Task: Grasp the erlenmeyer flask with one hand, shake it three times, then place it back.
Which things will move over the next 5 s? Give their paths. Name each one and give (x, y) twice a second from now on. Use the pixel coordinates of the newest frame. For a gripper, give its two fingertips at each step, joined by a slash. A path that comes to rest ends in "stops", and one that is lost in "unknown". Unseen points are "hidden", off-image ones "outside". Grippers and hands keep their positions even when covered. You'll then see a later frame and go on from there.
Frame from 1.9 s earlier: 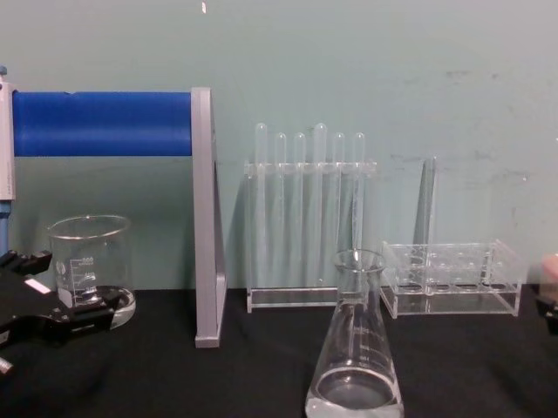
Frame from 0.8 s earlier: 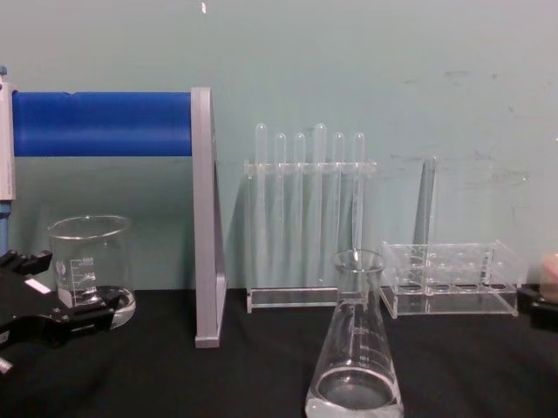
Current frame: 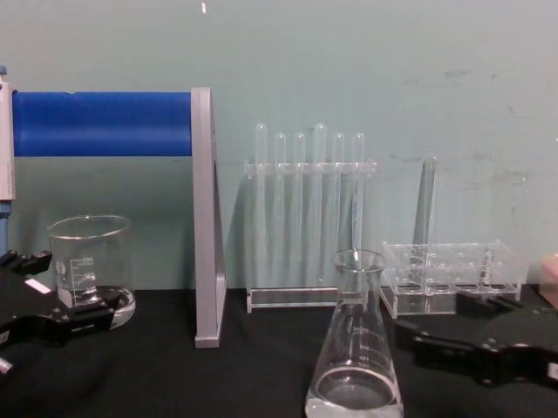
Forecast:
glass erlenmeyer flask: (355, 345) (355, 345) (355, 345) (355, 345) (355, 345) (359, 329) (364, 305) (370, 271) (328, 278) (273, 293) (358, 254)
robot's right gripper: (402, 328)/(460, 297) (339, 304)/(399, 273) (314, 286)/(373, 260) (313, 288)/(372, 261) (323, 282)/(361, 264) (331, 278)/(358, 266) (346, 214)/(373, 204) (357, 186)/(386, 177) (296, 192)/(326, 182) (243, 203)/(274, 191) (320, 175)/(350, 166)

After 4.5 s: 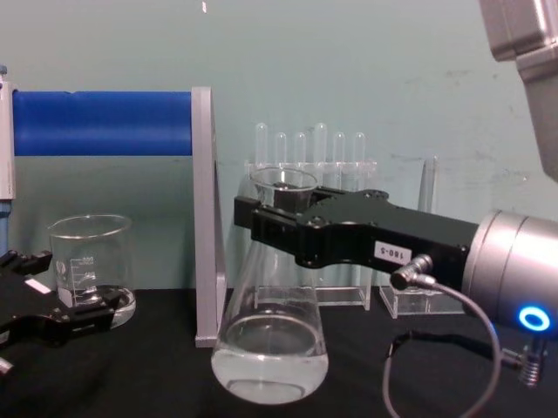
glass erlenmeyer flask: (273, 293) (358, 254) (435, 231) (446, 233) (397, 252) (335, 277) (326, 276) (370, 254) (439, 231) (470, 223) (413, 238)
robot's right gripper: (243, 203)/(274, 191) (320, 175)/(350, 166) (426, 159)/(455, 153) (442, 157)/(471, 151) (366, 175)/(395, 167) (298, 197)/(327, 187) (283, 198)/(313, 188) (347, 175)/(375, 167) (420, 160)/(449, 154) (462, 151)/(491, 145) (400, 161)/(429, 155)

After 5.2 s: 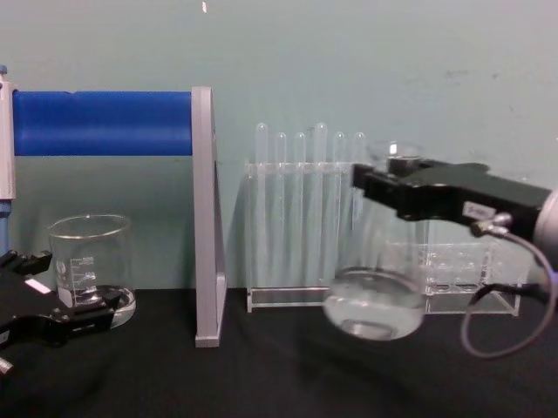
glass erlenmeyer flask: (378, 247) (322, 273) (336, 269) (401, 247) (451, 233) (446, 238) (397, 255) (382, 263) (372, 293) (362, 323) (361, 338)
robot's right gripper: (360, 169)/(389, 162) (297, 188)/(327, 178) (295, 191)/(325, 181) (382, 169)/(410, 162) (443, 161)/(472, 155) (430, 166)/(458, 160) (379, 178)/(408, 171) (361, 185)/(390, 178) (351, 214)/(379, 205) (339, 244)/(367, 234) (335, 266)/(362, 255)

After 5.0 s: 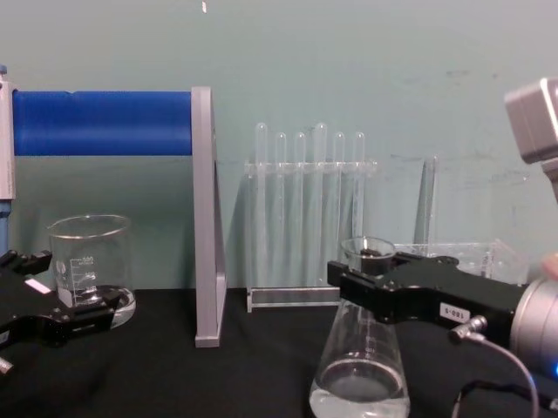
robot's right gripper: (335, 266)/(362, 255) (335, 277)/(362, 266) (336, 282)/(363, 271) (334, 283)/(365, 270) (320, 289)/(378, 265) (326, 296)/(385, 270) (374, 316)/(431, 286) (462, 281)/(523, 261) (481, 258)/(548, 238) (480, 264)/(548, 242) (480, 263)/(547, 242)

